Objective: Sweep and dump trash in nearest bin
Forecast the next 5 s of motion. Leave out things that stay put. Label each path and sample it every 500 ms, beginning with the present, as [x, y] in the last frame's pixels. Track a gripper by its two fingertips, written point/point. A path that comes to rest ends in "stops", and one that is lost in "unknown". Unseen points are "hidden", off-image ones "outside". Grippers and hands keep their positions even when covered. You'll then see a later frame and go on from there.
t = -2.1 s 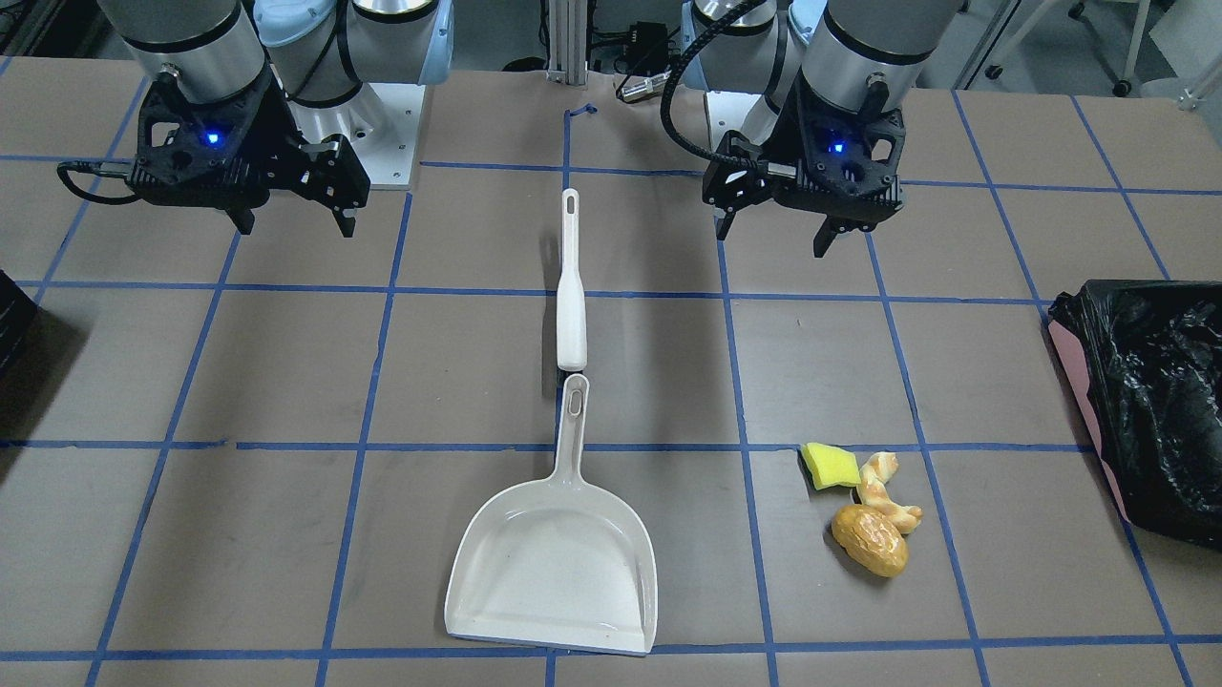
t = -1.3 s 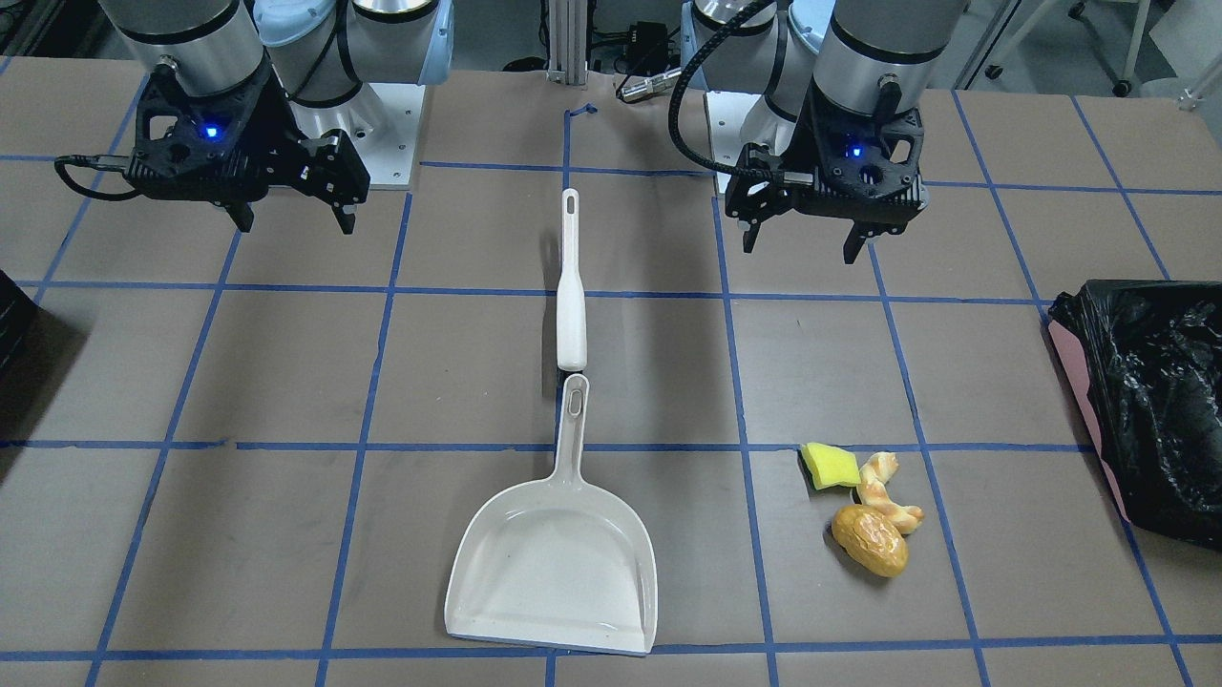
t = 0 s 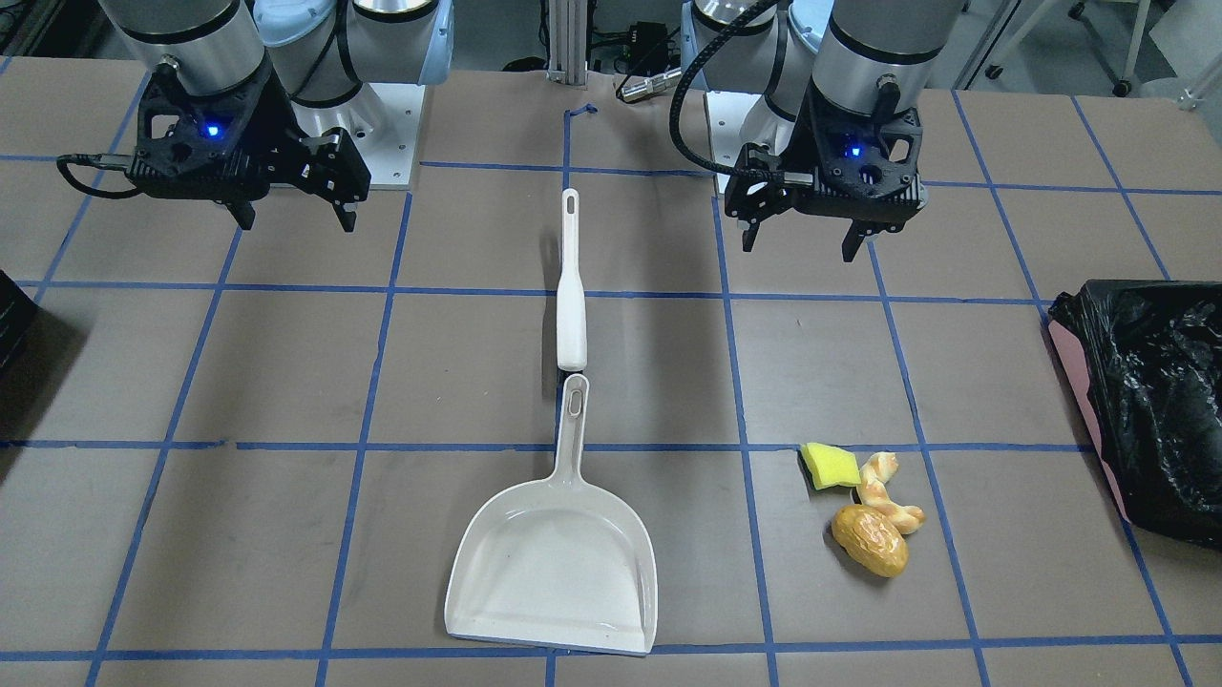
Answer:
robot's left gripper: [840, 258]/[749, 249] [839, 256]/[748, 247] [833, 268]/[743, 257] [828, 355]/[736, 342] [782, 451]/[694, 436] [685, 468]/[604, 455] [629, 449]/[557, 437] [615, 432]/[548, 423] [608, 427]/[550, 423] [606, 426]/[554, 423] [594, 426]/[568, 424]
robot's right gripper: [347, 226]/[253, 223] [346, 224]/[251, 220] [352, 219]/[259, 215] [409, 212]/[321, 208] [475, 200]/[395, 195] [535, 195]/[463, 192] [580, 220]/[515, 219] [602, 229]/[541, 226] [602, 233]/[546, 231] [597, 236]/[548, 232] [586, 238]/[559, 235]

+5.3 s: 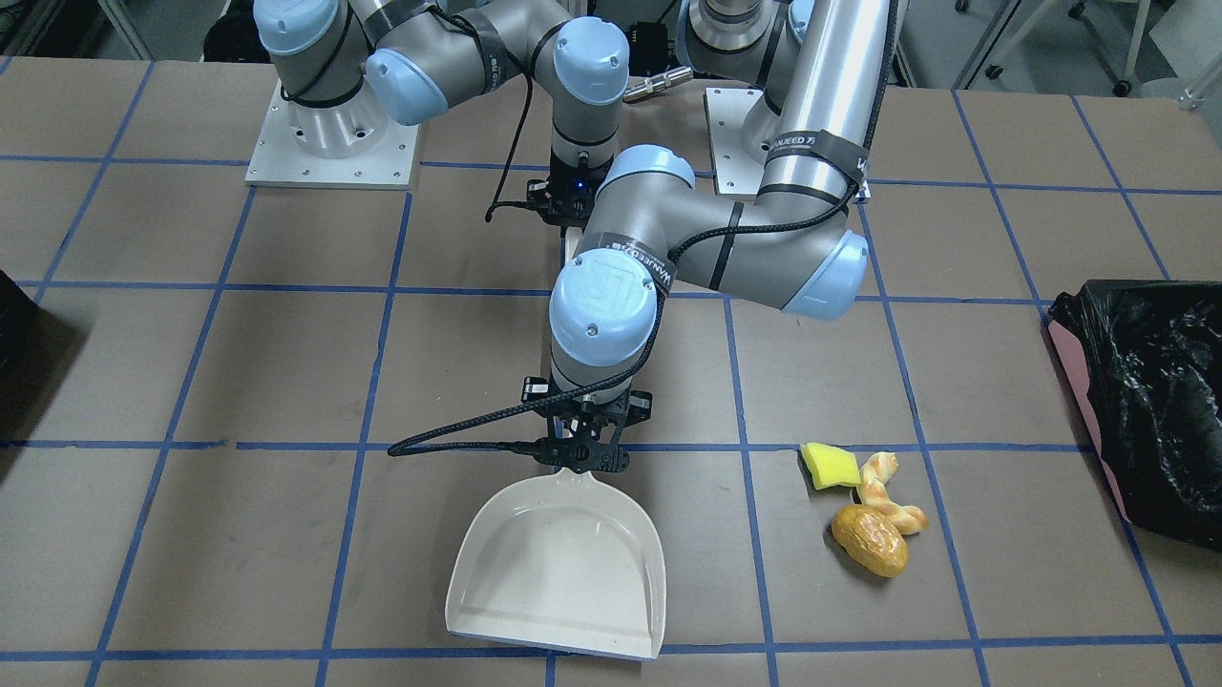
white hand brush: [571, 288] [578, 299] [587, 313] [599, 329] [612, 347] [637, 378] [663, 409] [689, 439] [725, 442] [763, 455] [797, 462]
white dustpan: [559, 550] [618, 539] [706, 515] [812, 484] [910, 457] [941, 469] [971, 481] [1000, 493] stops
robot's left gripper: [598, 424]/[572, 421] [673, 418]/[647, 408] [798, 389]/[771, 374] [940, 385]/[916, 365] [1048, 390]/[1029, 364] [1132, 416]/[1119, 389] [1168, 464]/[1157, 437] [1153, 490]/[1143, 463] [1146, 494]/[1136, 468] [1141, 497]/[1132, 471] [1141, 503]/[1132, 477]
robot's right gripper: [583, 238]/[563, 237] [586, 240]/[569, 238] [601, 238]/[583, 235] [613, 247]/[594, 245] [634, 266]/[613, 264] [661, 300]/[640, 298] [680, 329]/[659, 327] [703, 345]/[682, 344] [734, 352]/[714, 351] [770, 363]/[750, 362] [800, 375]/[781, 374]

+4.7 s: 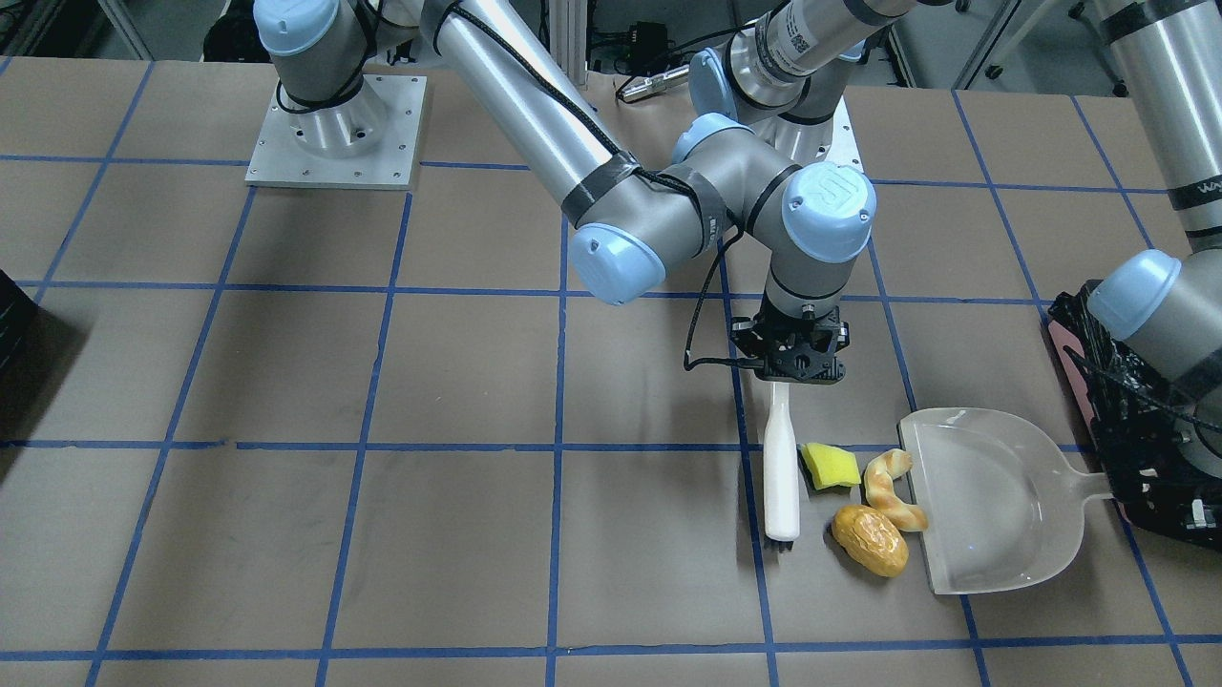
white hand brush: [781, 462] [810, 462] [841, 459] [875, 455] [900, 456] [914, 465] [927, 473] [915, 504] [886, 548] [887, 536] [904, 495]
yellow sponge: [829, 466] [846, 470] [875, 470] [911, 469] [932, 471] [928, 481] [924, 490] [923, 496] [925, 499] [934, 494] [947, 485]
pale curved croissant: [890, 490] [894, 492] [919, 489] [958, 484] [985, 482] [993, 484] [1001, 486] stops
golden oval bread roll: [869, 540] [872, 540] [884, 544] [902, 550] [913, 554] [915, 556] [916, 558] [918, 559] [921, 559] [932, 558] [948, 556]
robot's right gripper: [786, 370]/[766, 369] [815, 375]/[795, 374] [849, 381]/[829, 379] [881, 370]/[861, 369] [910, 363]/[890, 364] [935, 346]/[915, 347] [934, 353]/[912, 356] [912, 401]/[889, 403] [872, 444]/[850, 447] [867, 438]/[846, 441] [896, 387]/[876, 390]

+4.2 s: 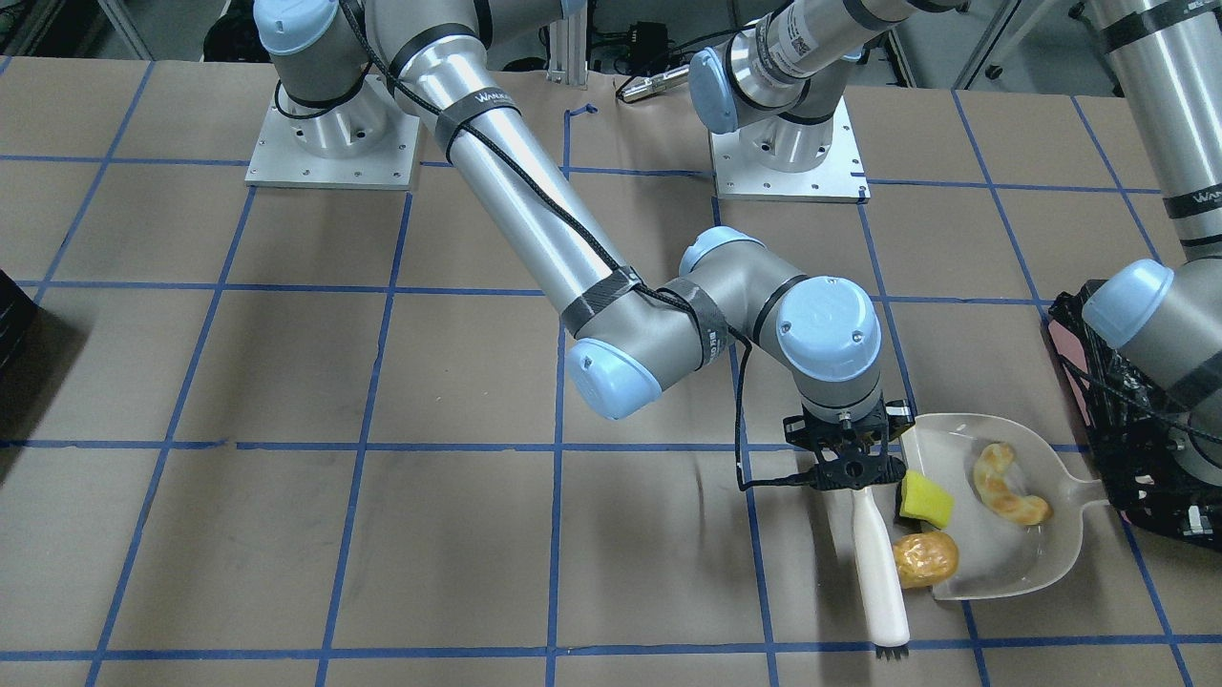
white hand brush: [876, 563] [893, 522] [910, 481] [927, 440] [852, 436] [771, 436] [690, 435] [636, 408] [587, 377] [544, 347] [567, 323]
white dustpan: [999, 504] [999, 504] [999, 504] [999, 504] [992, 508] [985, 513] [978, 518] [1022, 486] [1073, 448] [1125, 410] [1185, 362]
yellow sponge: [926, 500] [939, 491] [951, 481] [964, 472] [957, 481] [950, 491] [942, 501] [984, 470] [1033, 434] [1077, 401] hidden
pale curved croissant: [1004, 487] [1006, 487] [1007, 488] [1008, 488] [1002, 493] [996, 497] [990, 501] [1028, 468] [1072, 430] [1111, 395] hidden
golden oval bread roll: [922, 559] [938, 557] [953, 555] [969, 554] [965, 559] [960, 564] [955, 570] [1006, 536] [1065, 497] [1119, 462] hidden
robot's left gripper: [1138, 505]/[1129, 479] [1139, 505]/[1129, 479] [1139, 505]/[1130, 479] [1139, 505]/[1130, 479] [1139, 504]/[1129, 478] [1137, 505]/[1127, 479] [1120, 511]/[1109, 485] [1112, 510]/[1100, 484] [1146, 473]/[1132, 447] outside outside
robot's right gripper: [864, 450]/[842, 453] [876, 421]/[856, 424] [904, 373]/[884, 375] [919, 356]/[899, 358] [916, 377]/[895, 380] [851, 377]/[830, 380] [699, 346]/[679, 348] [613, 312]/[594, 313] [576, 283]/[558, 283] [563, 265]/[545, 263] [574, 244]/[557, 243]

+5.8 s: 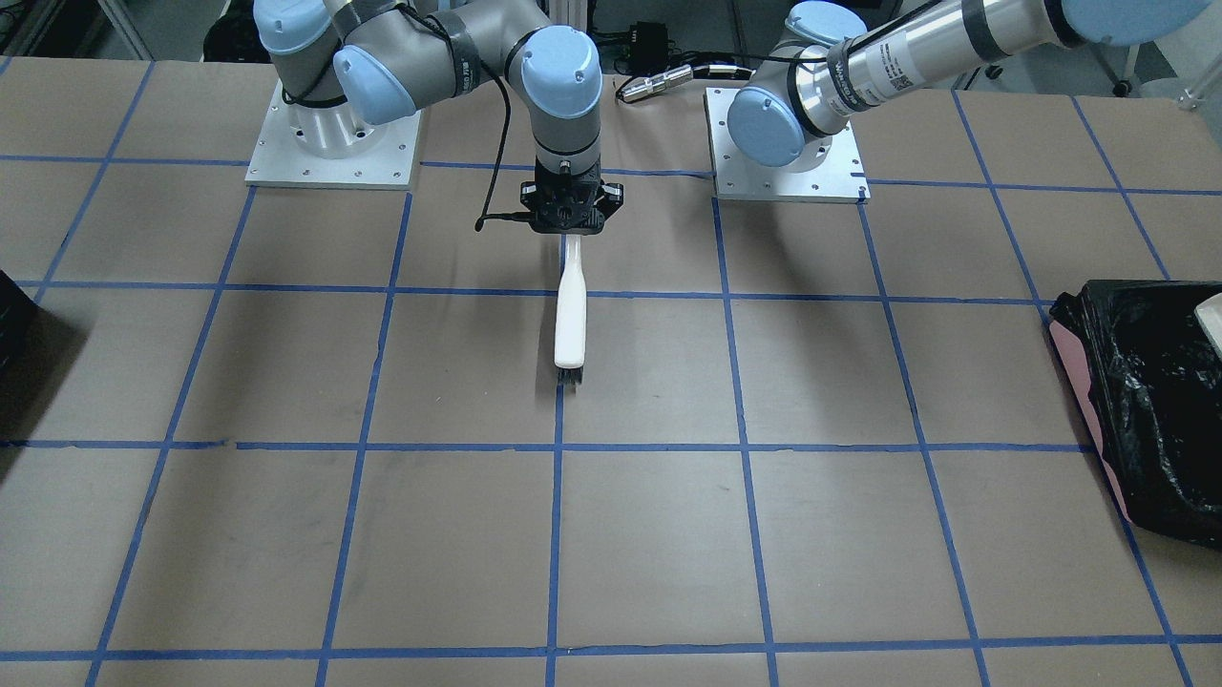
white dustpan: [1220, 324] [1220, 313] hidden hidden hidden hidden [1133, 523] [995, 572] [856, 622] [724, 643] [617, 616]
yellow sponge: hidden [1184, 387] [1194, 397] [1210, 413] stops
pale curved croissant: hidden [1218, 382] [1199, 397] [1169, 422] hidden hidden hidden hidden hidden [1167, 424] [1167, 424]
robot's left gripper: outside outside outside outside outside outside outside [1032, 451]/[997, 438] [866, 485]/[835, 480] [748, 507]/[719, 504] [658, 485]/[631, 480]
robot's right gripper: [583, 233]/[566, 233] [578, 233]/[561, 232] [578, 235]/[561, 234] [578, 236]/[561, 235] [578, 236]/[561, 235] [571, 240]/[554, 240] [568, 243]/[550, 242] [573, 243]/[547, 242] [595, 240]/[546, 240] [581, 239]/[512, 243] [518, 255]/[440, 257]

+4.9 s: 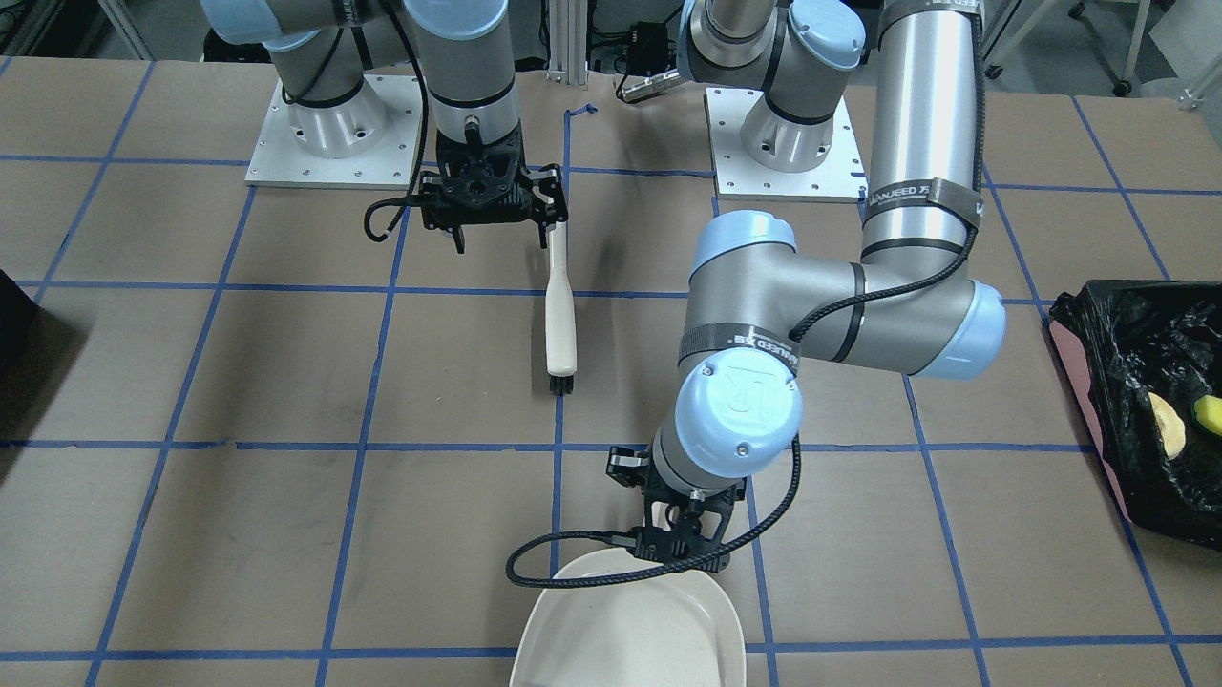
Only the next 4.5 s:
white dustpan: [634, 624] [570, 593] [567, 583] [569, 575] [559, 567] [549, 559] stops
robot's left gripper: [677, 492]/[650, 487] [621, 463]/[595, 457] [600, 445]/[574, 441] [598, 441]/[571, 440] [579, 433]/[553, 431] [573, 430]/[546, 428] [597, 428]/[522, 423] [656, 372]/[572, 369] [702, 239]/[614, 235] [751, 194]/[668, 191]
robot's right gripper: [540, 247]/[465, 251] [437, 272]/[351, 273] [362, 266]/[265, 266] [316, 272]/[217, 276] [327, 275]/[232, 276] [342, 275]/[249, 277] [341, 274]/[247, 270] [327, 277]/[232, 269] [351, 273]/[256, 267] [351, 274]/[256, 268]

